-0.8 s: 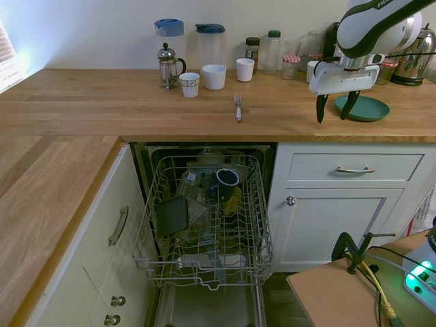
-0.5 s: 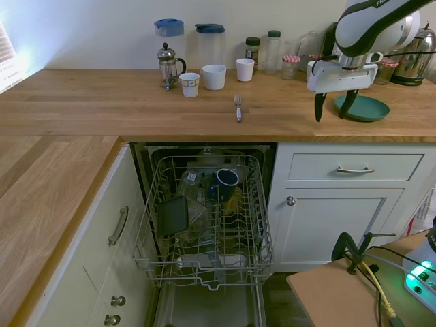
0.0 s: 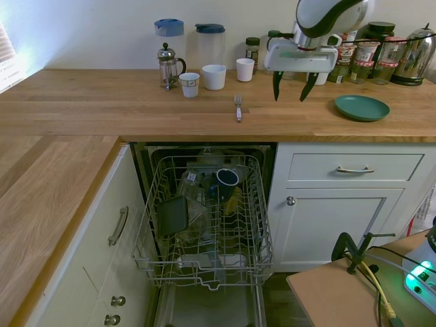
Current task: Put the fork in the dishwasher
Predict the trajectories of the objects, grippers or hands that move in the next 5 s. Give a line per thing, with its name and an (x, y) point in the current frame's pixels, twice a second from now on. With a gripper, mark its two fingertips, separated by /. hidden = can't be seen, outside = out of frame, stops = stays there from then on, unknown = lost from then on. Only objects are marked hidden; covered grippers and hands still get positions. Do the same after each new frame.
fork with white handle: (238, 108) (238, 108) (238, 108) (238, 108) (238, 108) (238, 108) (239, 108) (241, 108) (247, 105) (249, 115) (241, 143)
robot gripper with black fingers: (276, 100)/(301, 101) (240, 97)/(264, 99) (230, 102)/(253, 104) (230, 108)/(253, 110) (230, 109)/(251, 111) (231, 110)/(248, 112) (235, 111)/(243, 112) (239, 111)/(243, 111) (245, 107)/(249, 108) (246, 117)/(250, 118) (239, 145)/(243, 145)

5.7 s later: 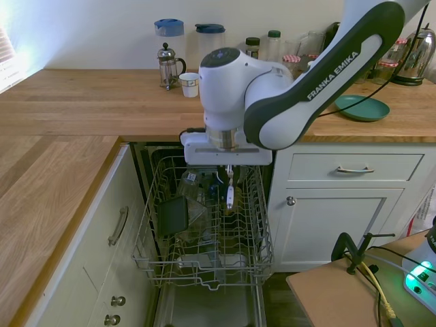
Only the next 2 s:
fork with white handle: (230, 184) (233, 201) (235, 217) (231, 228) (226, 238)
robot gripper with black fingers: (228, 185)/(233, 185) (230, 201)/(235, 200) (233, 216)/(237, 215) (229, 226)/(233, 226) (223, 235)/(228, 235)

